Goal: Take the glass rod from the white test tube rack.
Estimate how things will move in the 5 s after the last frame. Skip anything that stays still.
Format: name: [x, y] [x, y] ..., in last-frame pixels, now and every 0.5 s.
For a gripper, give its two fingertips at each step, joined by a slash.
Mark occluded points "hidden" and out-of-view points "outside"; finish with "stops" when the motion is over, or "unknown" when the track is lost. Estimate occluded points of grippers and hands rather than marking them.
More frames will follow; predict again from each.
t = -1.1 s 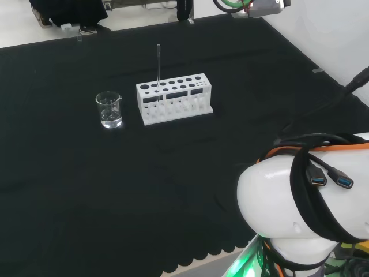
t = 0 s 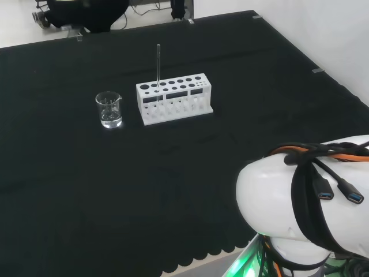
robot gripper: outside outside outside outside outside [157, 5]/[161, 1] [144, 9]/[148, 2] [142, 19]/[146, 6] [145, 30]/[148, 14] [148, 41]/[151, 24] [151, 49]/[153, 33]

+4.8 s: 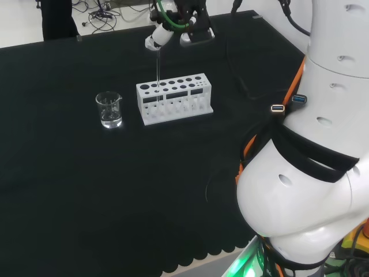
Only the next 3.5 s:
clear glass rod: [159, 78] [159, 78] [159, 78] [159, 78] [159, 78] [157, 77] [156, 68] [145, 56]
robot gripper: [150, 46]/[153, 30] [152, 53]/[154, 37] [155, 52]/[155, 42] [158, 52]/[155, 47] [161, 52]/[156, 53] [160, 50]/[155, 50] [157, 39]/[152, 40] [140, 29]/[133, 31]

